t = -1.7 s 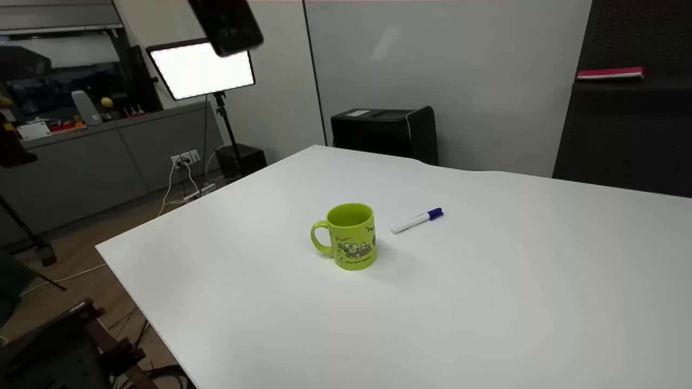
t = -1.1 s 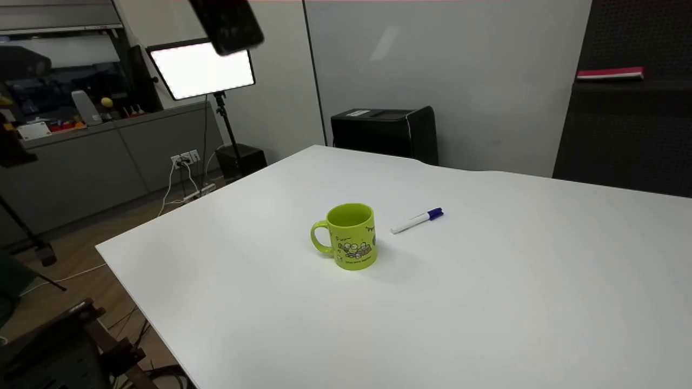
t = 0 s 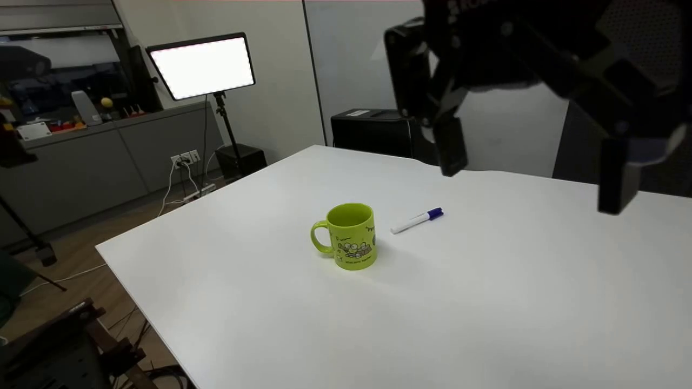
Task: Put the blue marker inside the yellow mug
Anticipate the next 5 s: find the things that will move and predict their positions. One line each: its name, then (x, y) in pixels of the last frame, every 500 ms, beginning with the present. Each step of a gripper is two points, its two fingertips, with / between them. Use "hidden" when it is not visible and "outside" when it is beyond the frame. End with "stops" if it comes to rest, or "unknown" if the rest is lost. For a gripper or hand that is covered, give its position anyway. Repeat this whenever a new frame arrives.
gripper: (613, 196)/(463, 169) (658, 189)/(543, 165) (571, 179)/(507, 166) (521, 174)/(473, 165) (516, 170)/(469, 162) (515, 171)/(469, 163) (500, 208)/(457, 197) (476, 220)/(439, 207) (461, 219)/(427, 207) (446, 225)/(414, 214) (433, 227)/(417, 222)

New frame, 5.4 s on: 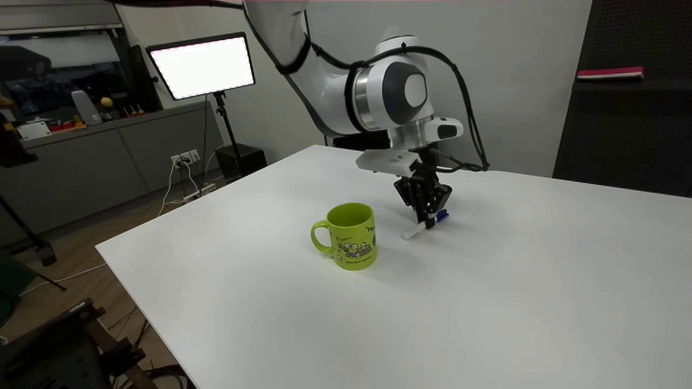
white marker with blue cap: (425, 225) (448, 215) (464, 181) (468, 148) (440, 143) (417, 149) (400, 161) (383, 171) (376, 174) (376, 180) (372, 185)
gripper: (430, 226)/(424, 224) (453, 216)/(447, 214) (470, 183)/(463, 182) (474, 146)/(467, 146) (445, 142)/(438, 142) (422, 146)/(415, 147) (407, 159)/(400, 160) (386, 170)/(380, 170) (380, 171)/(374, 171) (382, 180)/(376, 180) (376, 183)/(371, 182)

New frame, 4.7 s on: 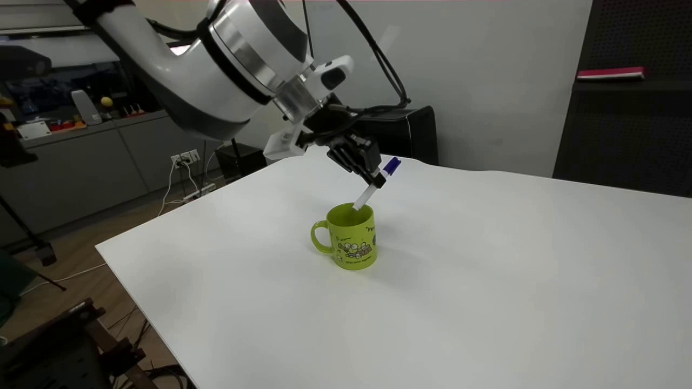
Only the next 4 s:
white marker with blue cap: (376, 184) (368, 187) (362, 194) (359, 205) (356, 213) (353, 219) stops
gripper: (380, 182)/(375, 182) (371, 183)/(367, 183) (363, 194)/(360, 193) (361, 199)/(357, 198) (367, 201)/(354, 196) (391, 180)/(366, 180) (408, 159)/(372, 164) (391, 155)/(351, 155) (395, 163)/(354, 160)

